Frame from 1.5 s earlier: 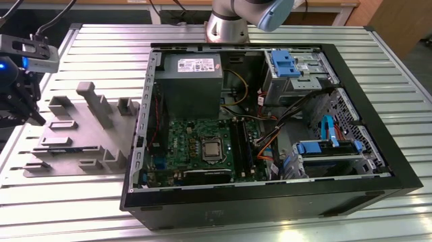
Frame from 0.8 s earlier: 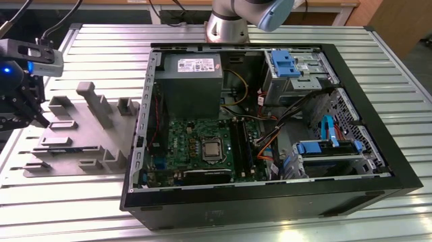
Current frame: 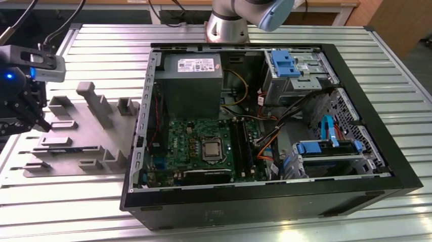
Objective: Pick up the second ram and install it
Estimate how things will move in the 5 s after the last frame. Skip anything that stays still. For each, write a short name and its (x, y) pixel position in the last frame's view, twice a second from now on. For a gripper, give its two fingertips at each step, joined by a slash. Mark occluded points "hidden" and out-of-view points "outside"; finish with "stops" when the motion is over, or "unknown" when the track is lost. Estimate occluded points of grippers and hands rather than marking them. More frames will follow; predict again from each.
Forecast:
gripper: (52, 138)/(52, 138) (54, 140)/(54, 140) (55, 141)/(55, 141) (57, 144)/(57, 144) (58, 146)/(58, 146) (60, 147)/(59, 147) (60, 148)/(60, 148) (61, 149)/(61, 149) (62, 150)/(62, 150) stops

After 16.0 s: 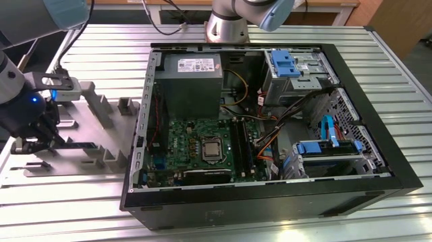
RAM stick: (63, 146) (61, 144) (59, 141) (57, 138) (55, 136) (53, 133) (51, 131) (49, 130) (48, 128) (46, 126) (44, 124)
gripper: (65, 152)/(65, 152) (63, 149)/(62, 150) (60, 147)/(60, 148) (57, 145)/(57, 145) (55, 142)/(55, 143) (52, 140)/(52, 140) (50, 138)/(50, 138) (48, 136)/(48, 137) (47, 135)/(47, 136) (46, 134)/(46, 135) (43, 131)/(43, 132)

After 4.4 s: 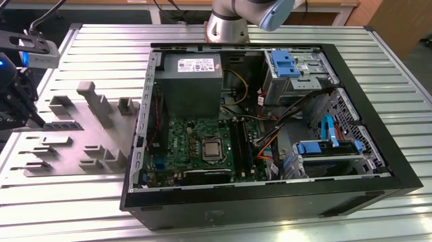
RAM stick: (47, 126) (44, 124) (41, 121) (36, 117) (32, 113) (28, 109) (24, 104) (19, 100) (14, 95) (10, 92) (8, 90)
gripper: (46, 134)/(46, 135) (44, 132)/(43, 133) (40, 129)/(40, 129) (36, 125)/(36, 126) (33, 122)/(33, 123) (28, 118)/(28, 118) (23, 113)/(23, 113) (18, 108)/(18, 109) (14, 105)/(14, 105) (11, 101)/(11, 102) (10, 100)/(9, 101)

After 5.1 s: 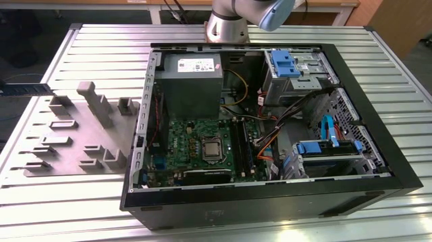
RAM stick: (7, 90) (9, 90) (13, 89) (19, 89) (26, 89) (35, 89) (44, 89) (53, 89) (63, 89) (74, 88) (83, 88)
gripper: (10, 100)/(9, 101) (10, 100)/(10, 101) (14, 100)/(14, 100) (20, 100)/(19, 100) (27, 99)/(26, 100) (36, 99)/(35, 100) (45, 99)/(45, 99) (56, 98)/(55, 99) (66, 98)/(65, 99) (76, 98)/(75, 98) (85, 97)/(85, 98)

